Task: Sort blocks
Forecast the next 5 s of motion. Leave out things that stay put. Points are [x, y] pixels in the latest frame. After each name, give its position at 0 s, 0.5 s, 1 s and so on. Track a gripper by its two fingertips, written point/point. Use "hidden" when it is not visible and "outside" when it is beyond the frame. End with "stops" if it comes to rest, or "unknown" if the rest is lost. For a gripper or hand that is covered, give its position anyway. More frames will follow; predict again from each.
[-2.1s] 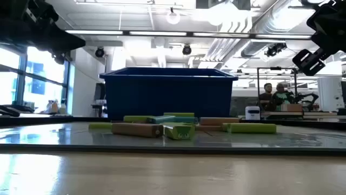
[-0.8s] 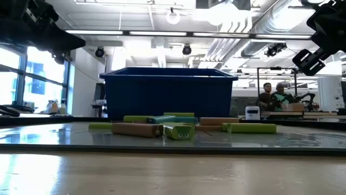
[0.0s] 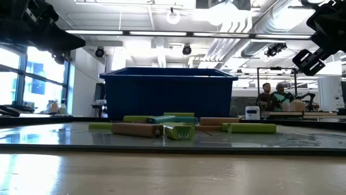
glossy gray board: [181, 133] [181, 133] [181, 133] [181, 133] [181, 133] [181, 133] [181, 133] [181, 133] [172, 133] [162, 133] [162, 133]
large gray base board: [181, 135] [181, 135] [181, 135] [181, 135] [181, 135] [181, 135] [181, 135] [181, 135] [175, 135] [169, 135] [169, 135]
green block 1: [250, 128] [250, 128] [250, 128] [250, 128] [250, 128] [250, 128] [250, 128] [250, 127] [236, 126] [222, 125] [222, 125]
green block with eyes: [178, 131] [178, 131] [178, 131] [178, 131] [178, 131] [178, 131] [178, 131] [178, 131] [182, 130] [185, 128] [185, 128]
brown block: [137, 130] [137, 130] [137, 130] [137, 130] [137, 130] [137, 130] [137, 130] [137, 130] [144, 129] [150, 128] [150, 128]
orange block: [219, 121] [219, 121] [219, 121] [219, 121] [219, 121] [219, 121] [219, 121] [219, 121] [213, 120] [207, 120] [207, 120]
robot's left gripper: [85, 43]/[85, 43] [85, 43]/[85, 43] [85, 43]/[85, 43] [85, 43]/[85, 43] [85, 43]/[85, 43] [85, 43]/[85, 43] [85, 43]/[85, 43] [86, 35]/[86, 35] [89, 25]/[89, 25] [95, 36]/[95, 36] [100, 53]/[100, 52]
robot's right gripper: [314, 32]/[314, 32] [310, 34]/[310, 34] [296, 36]/[296, 36] [261, 50]/[261, 50] [235, 52]/[235, 57] [236, 98]/[236, 101] [240, 119]/[237, 117] [254, 135]/[248, 131] [243, 142]/[240, 135] [221, 133]/[221, 129] [191, 92]/[191, 93]

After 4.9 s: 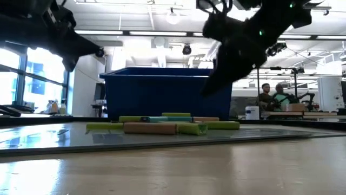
green block 1: [222, 125] [222, 125] [222, 125] [222, 125] [223, 125] [225, 125] [232, 125] stops
green block with eyes: [185, 128] [185, 128] [185, 128] [185, 128] [189, 128] [197, 127] [201, 127] stops
brown block: [150, 128] [150, 128] [150, 128] [152, 128] [157, 128] [162, 127] [167, 125] stops
green block 3: [134, 119] [134, 119] [134, 119] [134, 119] [133, 119] [130, 119] [125, 119] [124, 119] [123, 119] [121, 119] [119, 119]
green block 4: [176, 115] [176, 115] [176, 115] [176, 115] [176, 115] [177, 115] [183, 115] stops
orange block: [207, 120] [207, 120] [207, 120] [207, 120] [207, 120] [208, 120] [218, 120] stops
pink block: hidden hidden hidden hidden hidden hidden [144, 125] [144, 125] [147, 125] [150, 125] [154, 126]
robot's left gripper: [100, 49]/[100, 48] [100, 56]/[96, 46] [85, 52]/[74, 41] [67, 82]/[53, 75] [81, 103]/[71, 100] [89, 127]/[78, 129] [87, 130]/[76, 133] [87, 131]/[76, 133] [87, 130]/[76, 133] [96, 107]/[85, 107] [140, 93]/[135, 93]
robot's right gripper: [197, 104]/[197, 103] [168, 67]/[173, 74] [109, 102]/[124, 103] [124, 127]/[136, 122] [143, 136]/[150, 129] [152, 133]/[156, 124] [141, 123]/[145, 116] [137, 127]/[140, 121] [162, 113]/[166, 108] [205, 112]/[202, 113] [205, 141]/[202, 137]

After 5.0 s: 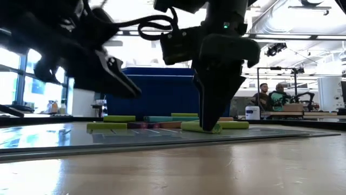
glossy gray board: [162, 133] [163, 133] [164, 133] [163, 133] [162, 133] [164, 134] [166, 135] [164, 135] [165, 133] [170, 134] [170, 134]
large gray base board: [167, 135] [167, 135] [167, 135] [167, 135] [166, 136] [164, 136] [161, 137] [162, 137] [168, 135] [174, 135] [174, 135]
green block with eyes: [201, 127] [200, 126] [198, 125] [197, 125] [195, 125] [193, 124] [190, 124] [190, 125] [195, 125] [203, 126] [202, 126]
green block 3: [119, 119] hidden hidden hidden hidden [119, 119] [119, 119] [119, 119] [117, 120] [112, 125] [112, 125]
green block 4: [184, 115] [184, 115] [184, 115] [184, 115] [184, 115] [184, 115] hidden [216, 125] stops
orange block: [220, 120] [221, 120] [223, 120] [223, 120] [223, 120] [221, 120] [215, 120] [211, 120] stops
robot's left gripper: [140, 93]/[135, 93] [144, 131]/[138, 136] [142, 134]/[136, 138] [141, 135]/[136, 139] [150, 112]/[144, 114] [188, 126]/[187, 130] [183, 147]/[180, 152] [176, 144]/[172, 148] [165, 117]/[164, 120] [175, 111]/[174, 112] [174, 112]/[172, 114]
robot's right gripper: [205, 141]/[202, 137] [202, 135]/[200, 131] [225, 122]/[224, 117] [225, 106]/[227, 98] [224, 134]/[234, 133] [216, 136]/[227, 135] [209, 132]/[218, 129] [203, 126]/[212, 126] [237, 143]/[247, 141] [218, 119]/[226, 119] [202, 113]/[209, 113]

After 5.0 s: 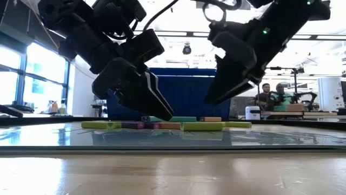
glossy gray board: [170, 134] [170, 134] [171, 134] [171, 134] [170, 133] [170, 133] [169, 133] [167, 133] [165, 132] stops
robot's left gripper: [174, 112]/[172, 114] [154, 113]/[148, 114] [151, 132]/[145, 136] [148, 135]/[141, 140] [152, 88]/[145, 87] [154, 74]/[149, 74] [157, 123]/[152, 128] [153, 52]/[150, 53] [145, 85]/[143, 87] [143, 131]/[142, 136] [145, 126]/[142, 130]
robot's right gripper: [202, 113]/[209, 113] [187, 118]/[192, 121] [199, 129]/[200, 129] [189, 120]/[192, 118] [187, 86]/[191, 87] [188, 83]/[193, 91] [230, 164]/[221, 150] [199, 142]/[201, 135] [214, 146]/[207, 134] [209, 165]/[201, 146] [205, 147]/[200, 129]

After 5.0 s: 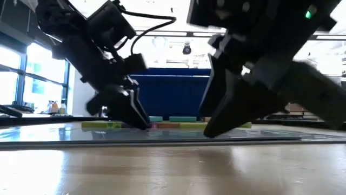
robot's left gripper: [145, 126]/[142, 130] [151, 103]/[150, 106] [152, 104]/[151, 106] [152, 130]/[152, 135] [153, 128]/[153, 133] [153, 128]/[153, 133] [153, 129]/[153, 133] [153, 129]/[153, 133] [153, 129]/[153, 134] [153, 128]/[153, 133] [155, 122]/[154, 126]
robot's right gripper: [205, 147]/[200, 129] [203, 129]/[201, 113] [207, 132]/[202, 115] [223, 155]/[215, 134] [223, 153]/[214, 133] [221, 151]/[213, 131] [221, 151]/[213, 131] [222, 152]/[213, 131] [188, 73]/[186, 62] [199, 80]/[196, 67] [196, 80]/[194, 67]

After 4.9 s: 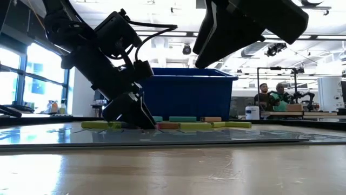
robot's left gripper: [154, 124]/[154, 129] [157, 117]/[157, 120] [153, 121]/[153, 125] [151, 126]/[150, 130] [149, 130]/[149, 134] [149, 130]/[149, 134] [149, 131]/[148, 135] [147, 133]/[146, 137] [147, 128]/[145, 132] [153, 120]/[151, 124] [154, 124]/[152, 129]
robot's right gripper: [197, 80]/[195, 67] [197, 82]/[195, 69] [196, 100]/[194, 86] [194, 153]/[191, 131] [216, 152]/[206, 129] [220, 179]/[210, 149] [196, 166]/[190, 140] [187, 146]/[182, 123] [213, 162]/[204, 135] [213, 171]/[204, 143] [209, 168]/[202, 141]

